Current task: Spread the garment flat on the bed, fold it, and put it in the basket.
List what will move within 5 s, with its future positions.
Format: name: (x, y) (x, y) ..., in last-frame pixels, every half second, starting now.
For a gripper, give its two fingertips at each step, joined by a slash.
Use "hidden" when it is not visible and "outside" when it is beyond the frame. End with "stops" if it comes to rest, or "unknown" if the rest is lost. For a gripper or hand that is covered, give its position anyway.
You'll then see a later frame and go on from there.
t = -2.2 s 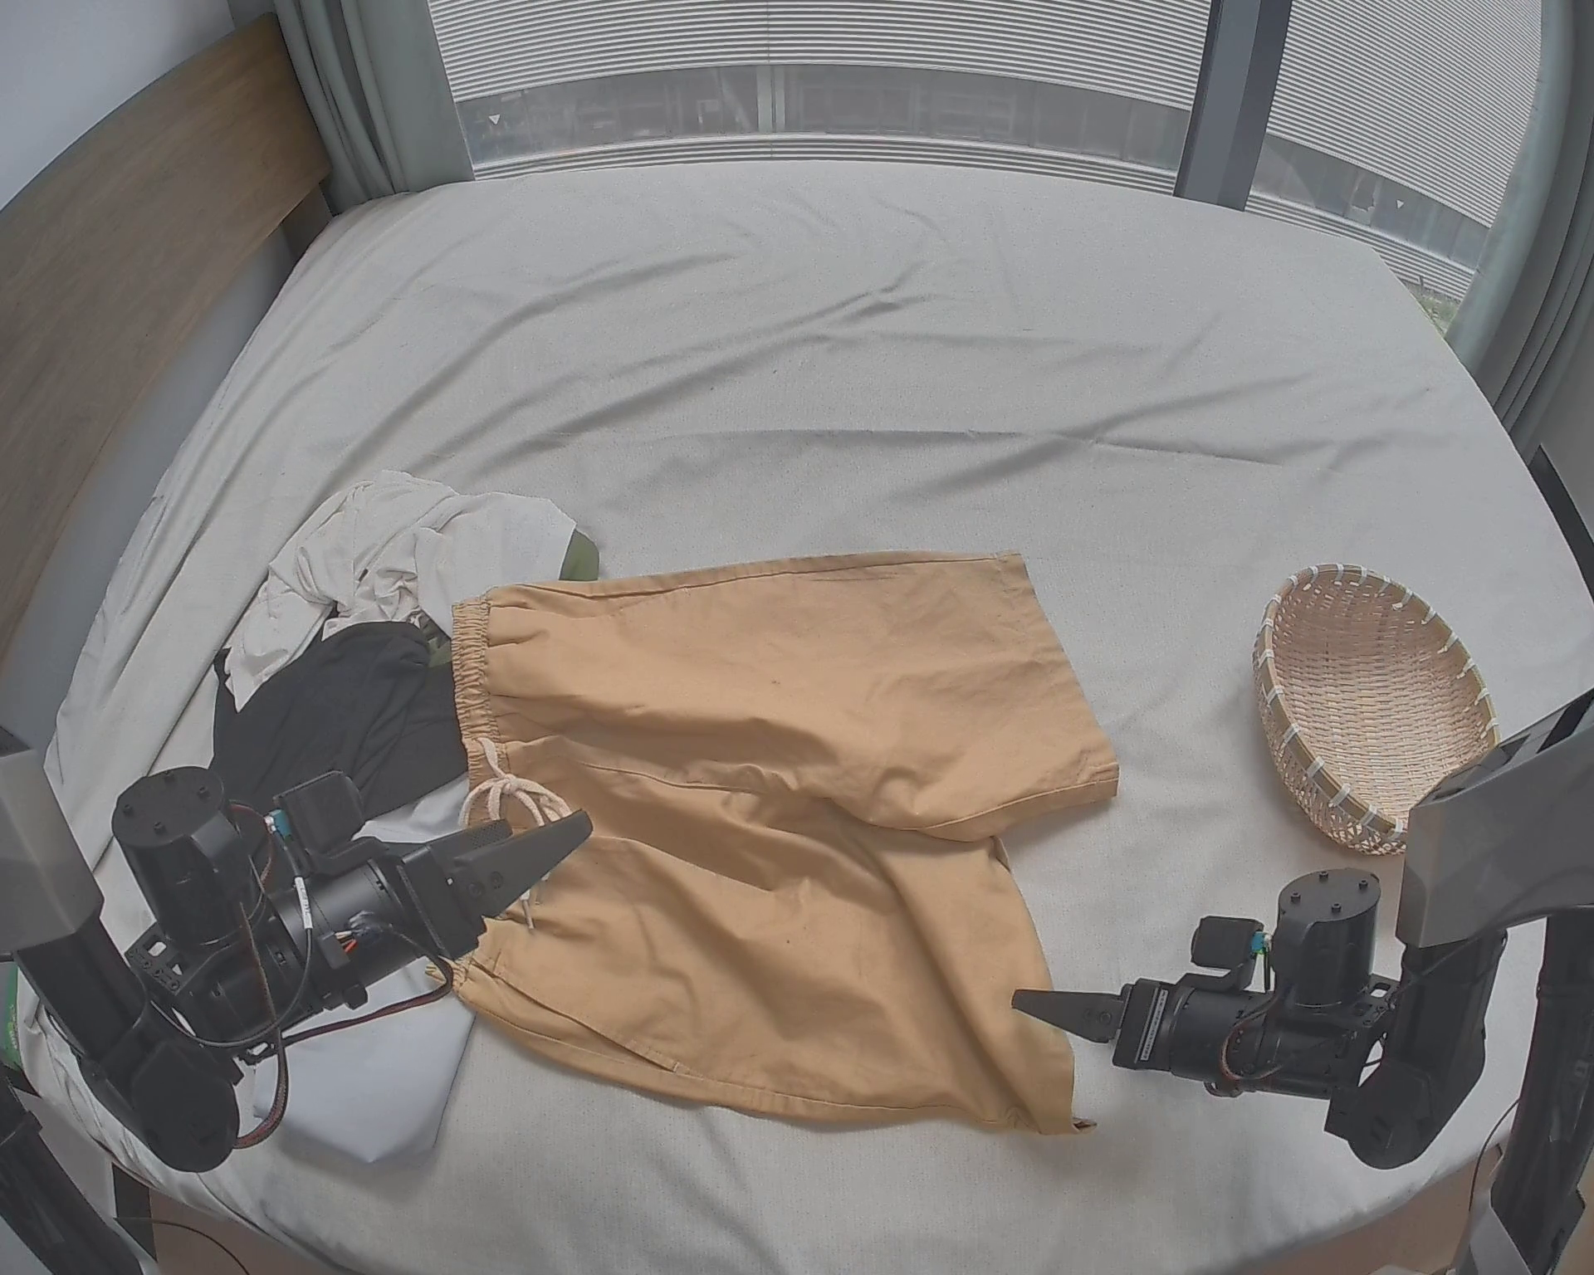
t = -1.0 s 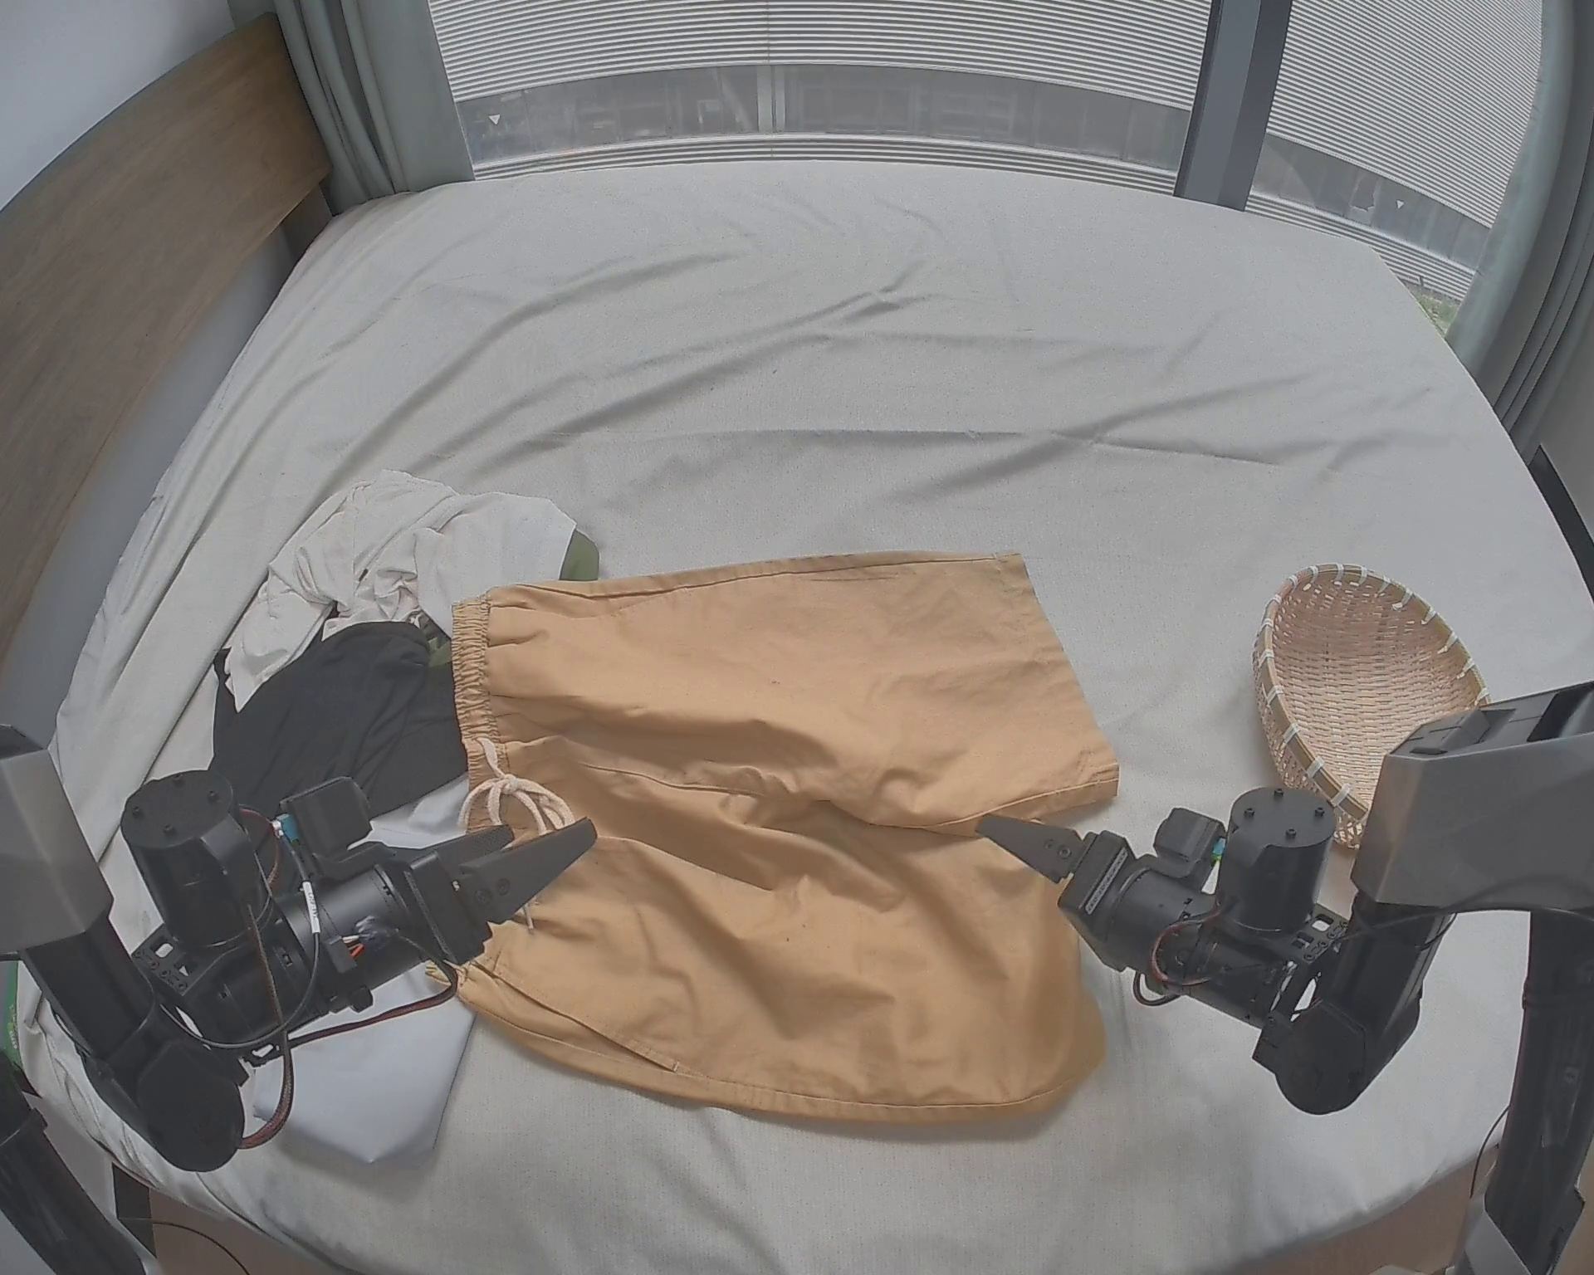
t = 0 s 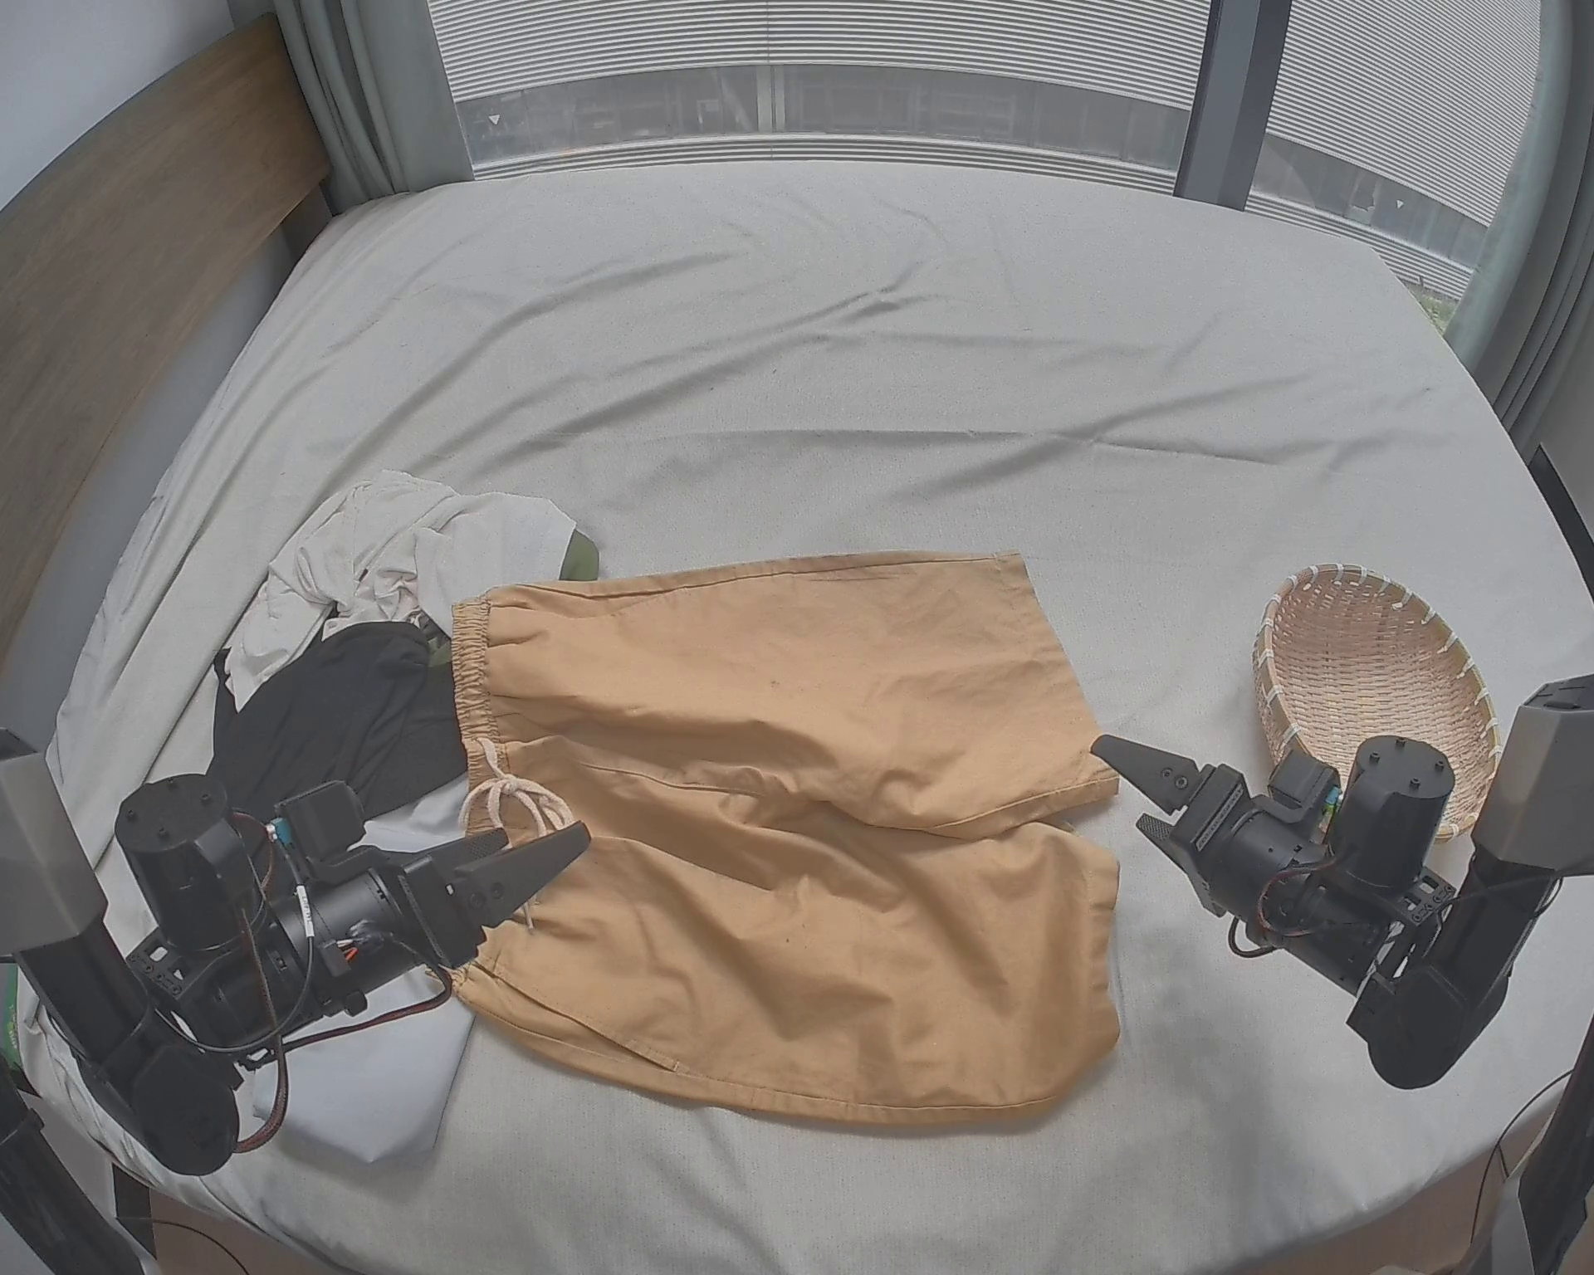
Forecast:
robot's left gripper: (503, 833)/(580, 834) (502, 841)/(580, 842) (501, 846)/(579, 847) (500, 850)/(578, 851) (499, 852)/(577, 854) (493, 866)/(570, 866) (443, 894)/(517, 885) (391, 940)/(465, 925) (419, 980)/(492, 962) (436, 970)/(502, 950) (470, 962)/(476, 960)
robot's right gripper: (1105, 742)/(1148, 815) (1093, 786)/(1124, 875) (1073, 789)/(1100, 876) (1090, 831)/(1091, 836) (1126, 790)/(1127, 795) (1135, 782)/(1137, 787) (1132, 723)/(1164, 797) (1147, 701)/(1184, 782) (1154, 689)/(1190, 770) (1155, 689)/(1190, 771) (1152, 729)/(1191, 807)

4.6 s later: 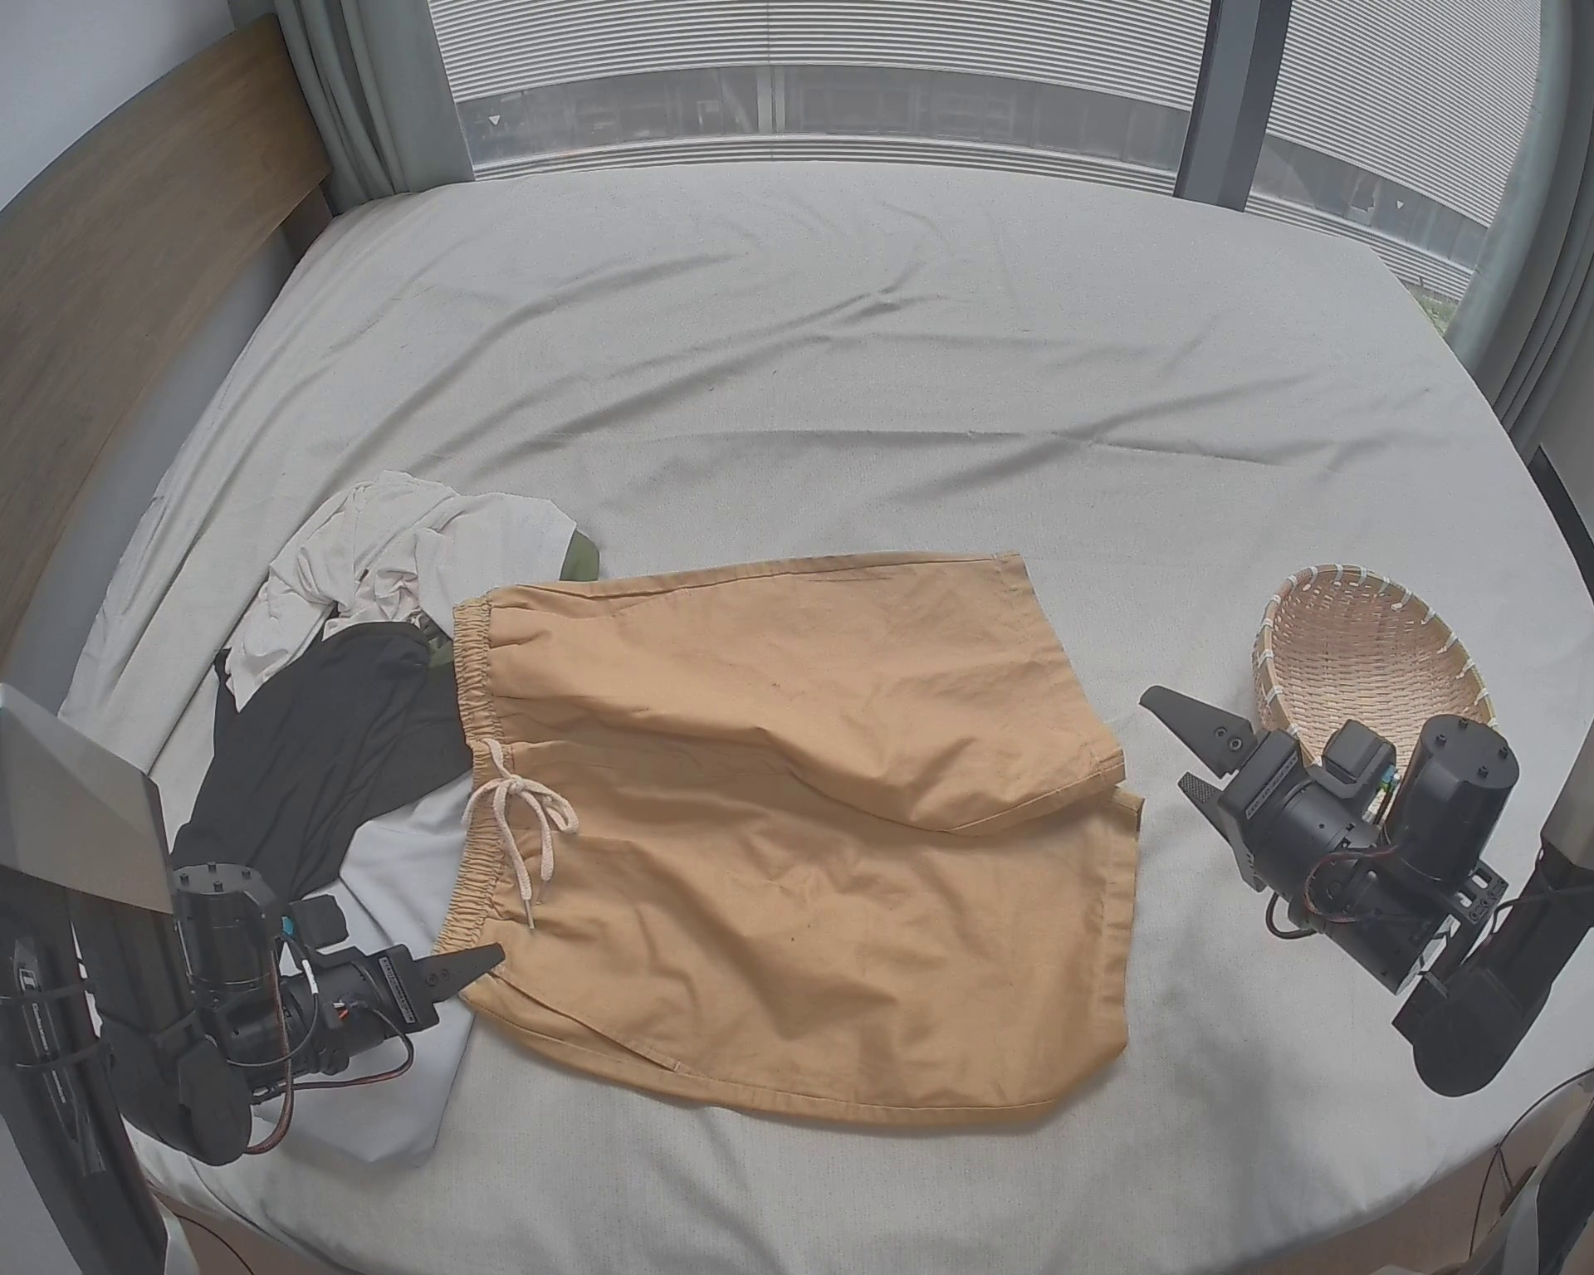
robot's left gripper: (446, 966)/(494, 953) (468, 960)/(473, 958) (462, 944)/(468, 943) (466, 944)/(472, 943) (462, 940)/(468, 939) (459, 940)/(465, 939) (455, 943)/(461, 942) (453, 939)/(459, 938) (448, 936)/(453, 934) (468, 999)/(474, 999) (471, 1012)/(477, 1011)
robot's right gripper: (1155, 689)/(1190, 771) (1135, 773)/(1181, 845) (1060, 985)/(1135, 1023) (1020, 996)/(1098, 1029) (1020, 1028)/(1097, 1054) (1049, 1035)/(1129, 1063) (1046, 1057)/(1125, 1082) (1096, 1069)/(1100, 1070) (1141, 1051)/(1145, 1051) (1126, 1041)/(1133, 1043) (1073, 1057)/(1158, 1075)

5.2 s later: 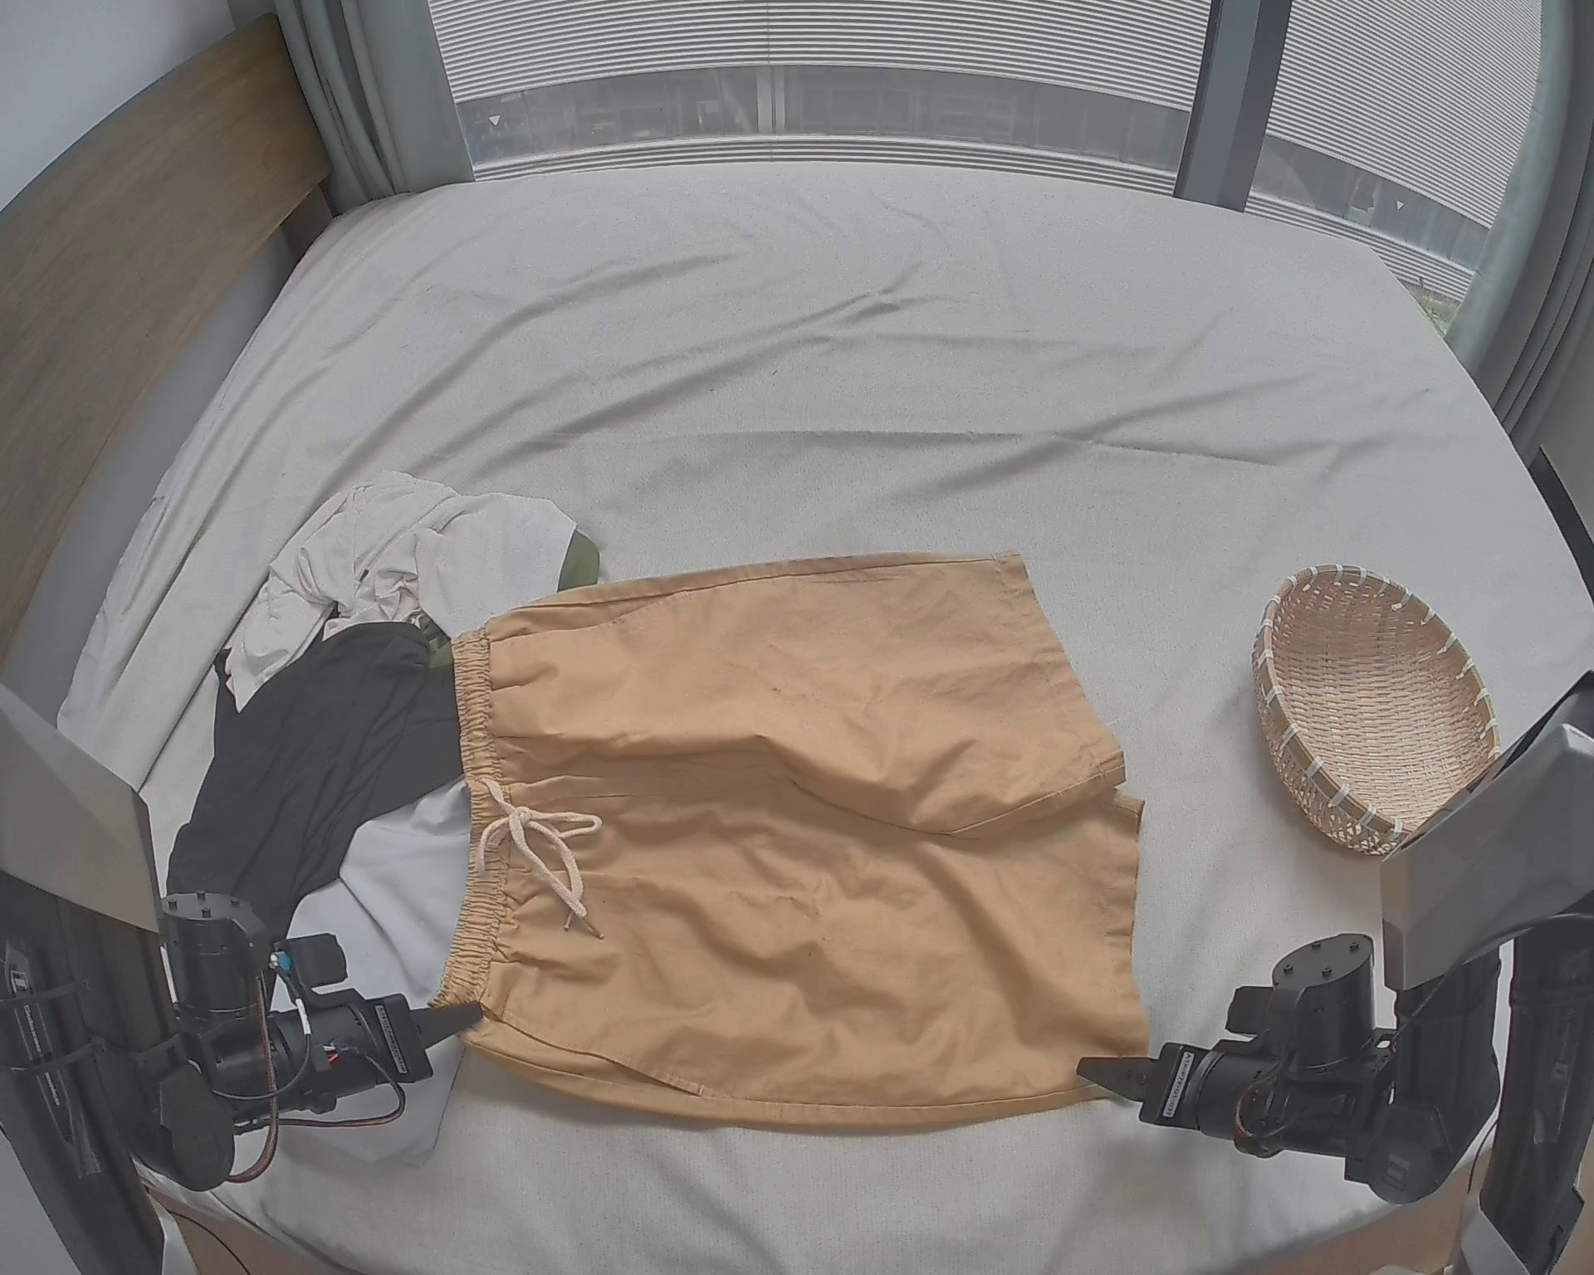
tan shorts: (792, 844) (791, 844) (790, 850) (794, 878) (790, 876) (776, 804) (790, 757) (803, 739) stops
robot's left gripper: (471, 1012)/(477, 1011) (473, 1001)/(478, 999) (459, 1019)/(464, 1017) (448, 1085)/(454, 1085) (440, 1069)/(445, 1070) (387, 908)/(390, 907) (385, 810)/(388, 807) (404, 784)/(408, 780) (406, 756)/(410, 752) stops
robot's right gripper: (1088, 1062)/(1148, 1075) (1116, 1058)/(1121, 1059) (1111, 1078)/(1115, 1079) (1130, 1125)/(1135, 1125) (1133, 1055)/(1138, 1055) (1171, 853)/(1174, 855) (1182, 672)/(1184, 675) (1173, 600)/(1175, 603) (1130, 557)/(1132, 560) (1110, 557)/(1112, 560) (1090, 546)/(1093, 549)

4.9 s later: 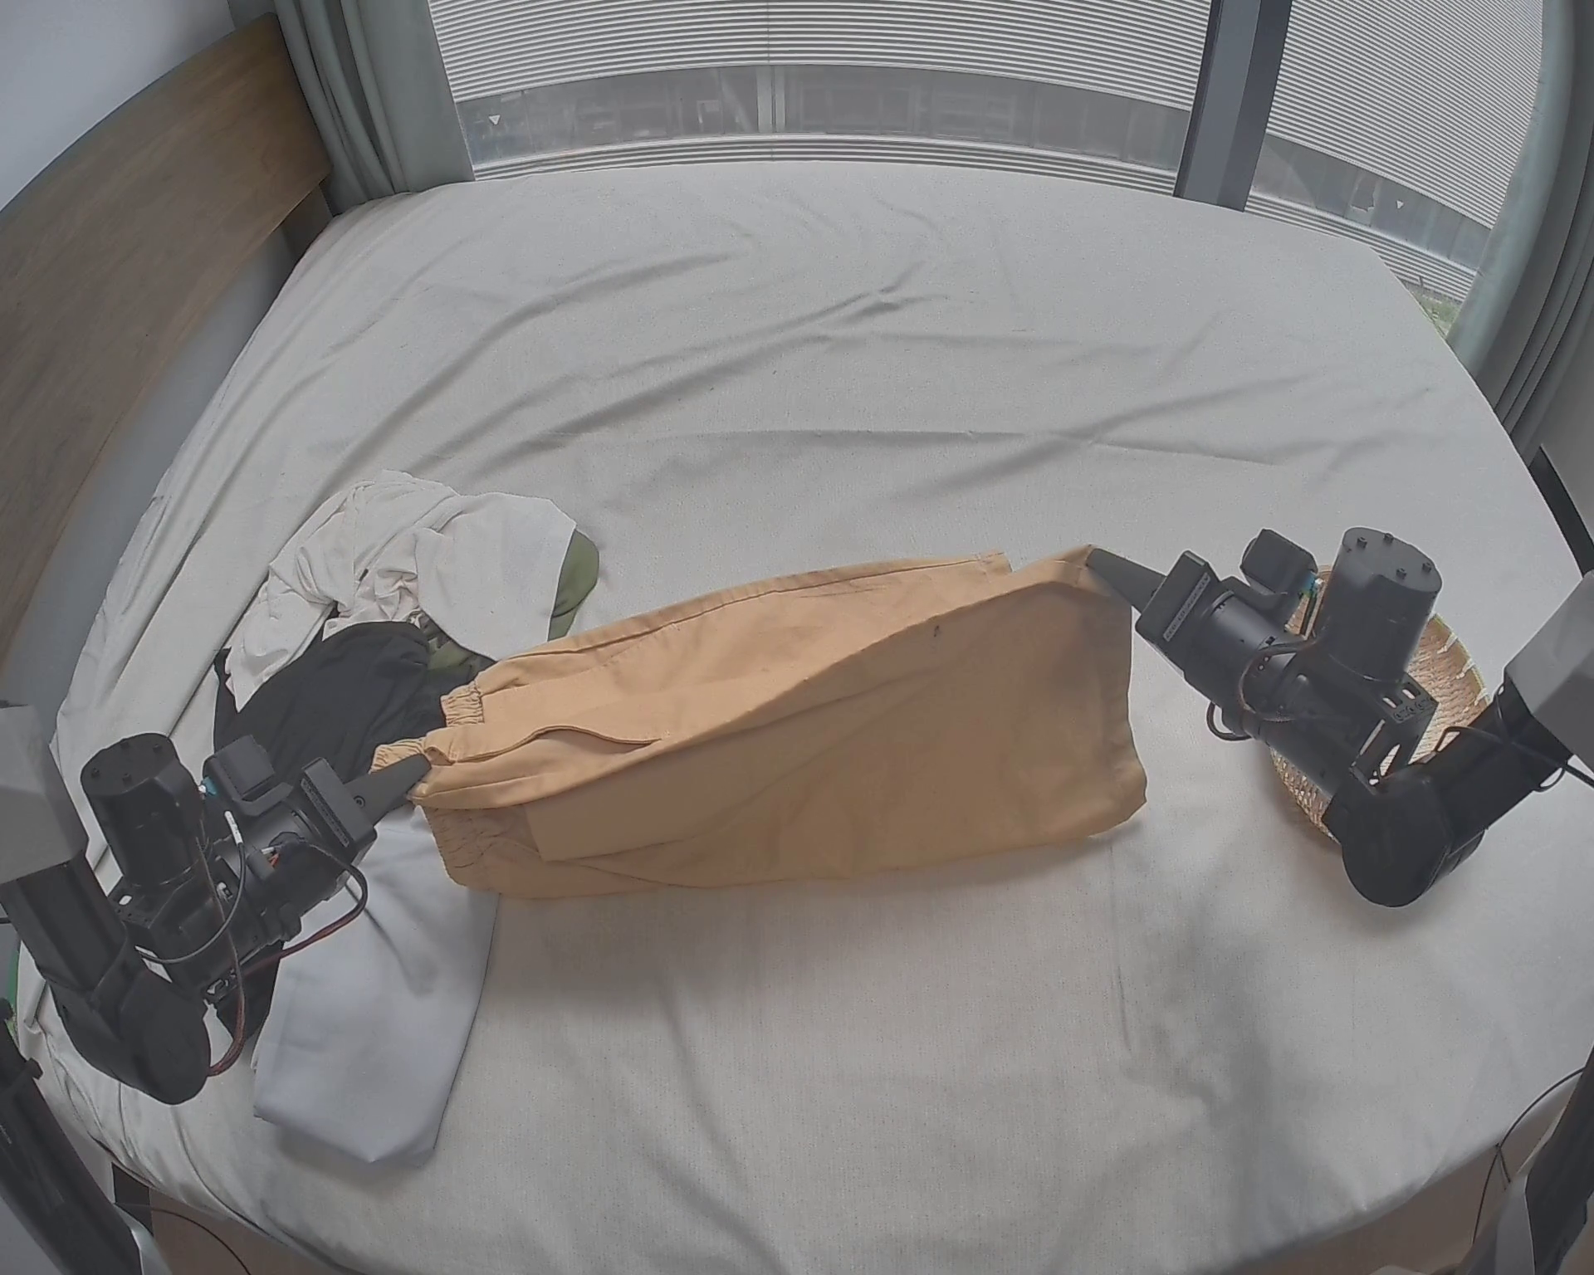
tan shorts: (797, 735) (792, 736) (787, 737) (785, 737) (785, 737) (785, 737) (785, 737) (796, 741) (843, 760) (876, 775) (877, 778)
robot's left gripper: (416, 765)/(420, 760) (421, 731)/(424, 726) (411, 749)/(457, 686) (426, 793)/(479, 734) (437, 856)/(502, 816) (439, 865)/(505, 825) (441, 871)/(508, 832) (436, 877)/(503, 837) (440, 886)/(507, 846) (469, 898)/(538, 859) (503, 910)/(575, 873)
robot's right gripper: (1096, 549)/(1099, 552) (1075, 507)/(1078, 510) (1054, 504)/(1113, 562) (1067, 674)/(1131, 724) (1053, 787)/(1120, 833) (1021, 794)/(1087, 838) (990, 729)/(1054, 776) (1025, 751)/(1029, 754) (1128, 755)/(1132, 758) (1156, 751)/(1162, 756) (1138, 751)/(1200, 799)

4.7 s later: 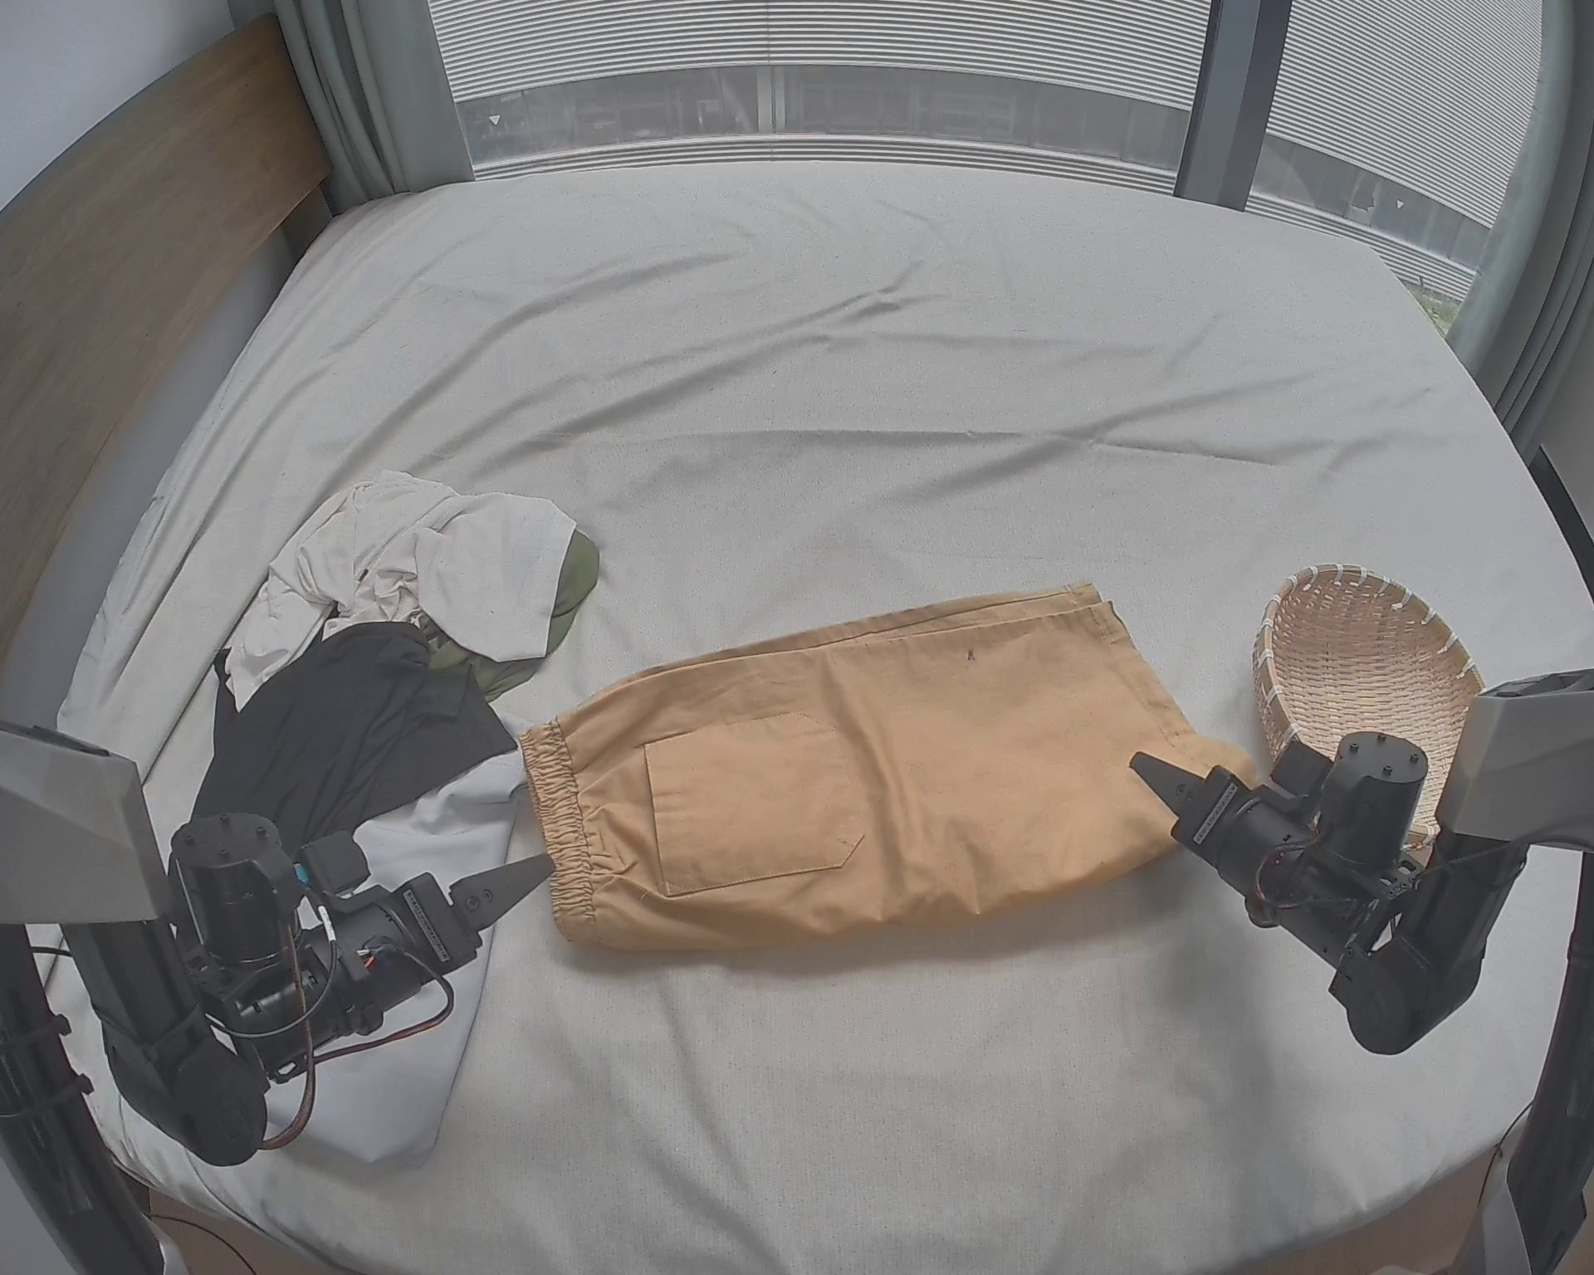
tan shorts: (877, 777) (877, 778) (877, 779) (845, 794) (793, 817) (760, 835) (823, 819) (885, 808) (909, 811) stops
robot's left gripper: (480, 903)/(550, 865) (527, 900)/(599, 864) (576, 867)/(649, 833) (605, 835)/(614, 830) (521, 862)/(530, 856) (466, 874)/(474, 868) (657, 803)/(666, 800) (846, 779)/(857, 778) (946, 782)/(957, 781) (957, 770)/(997, 763) (969, 788)/(1066, 777)
robot's right gripper: (1136, 752)/(1181, 788) (1146, 742)/(1207, 791) (1160, 729)/(1218, 779) (1161, 739)/(1220, 789) (1161, 738)/(1220, 788) (1156, 742)/(1215, 791) (1140, 750)/(1199, 800) (1155, 737)/(1208, 794) stops

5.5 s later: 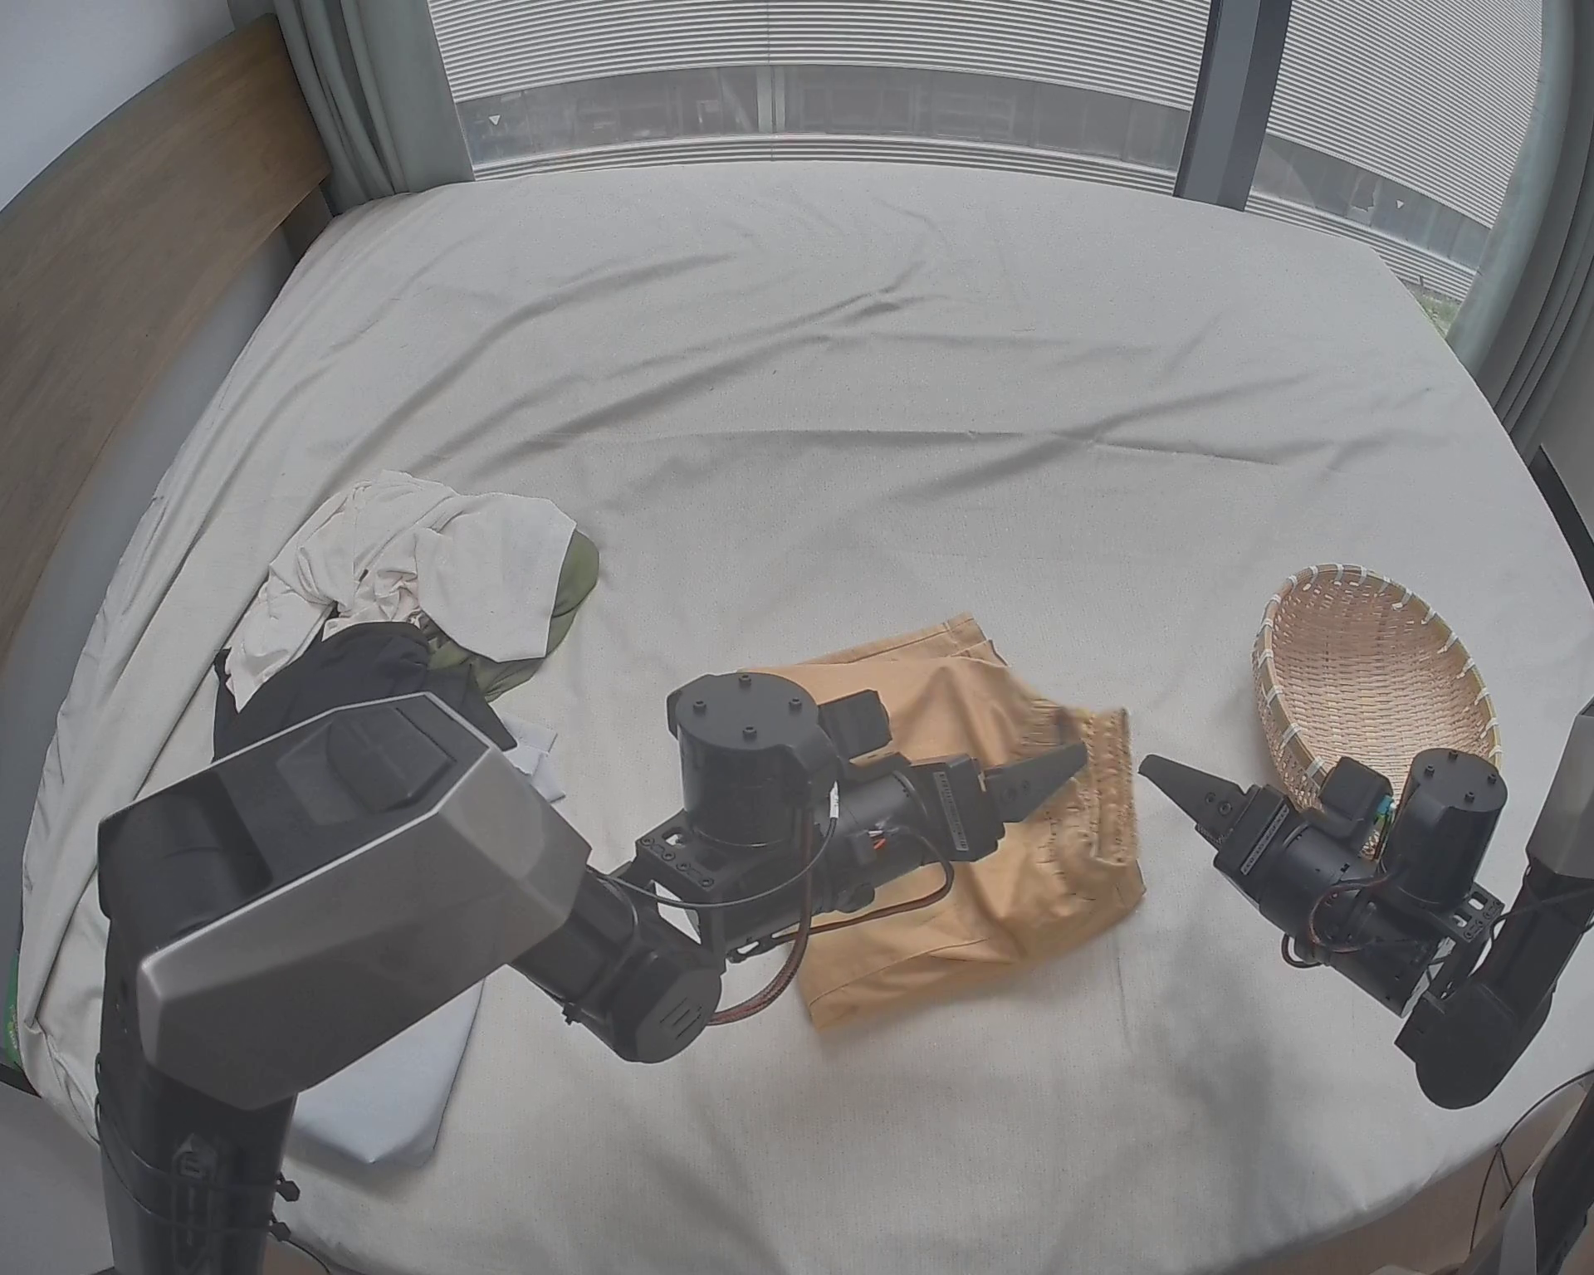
tan shorts: (932, 822) (936, 822) (936, 822) (936, 822) (935, 820) (929, 814) (922, 807) (924, 785) (960, 702) (1056, 611) (1168, 548)
robot's left gripper: (978, 762)/(1082, 749) (900, 783)/(1002, 770) (657, 868)/(756, 873) (483, 897)/(576, 927) (459, 894)/(552, 924) (453, 891)/(548, 918) (456, 892)/(555, 918) (455, 887)/(559, 912) (475, 897)/(583, 926) stops
robot's right gripper: (1152, 758)/(1205, 815) (1148, 776)/(1203, 832) (1103, 803)/(1163, 852) (1084, 886)/(1153, 926) (1048, 900)/(1121, 940) (1019, 846)/(1089, 889) (1037, 836)/(1049, 843) (983, 764)/(994, 769) (1016, 654)/(1026, 660) (1125, 525)/(1135, 535) (1312, 446)/(1321, 458)

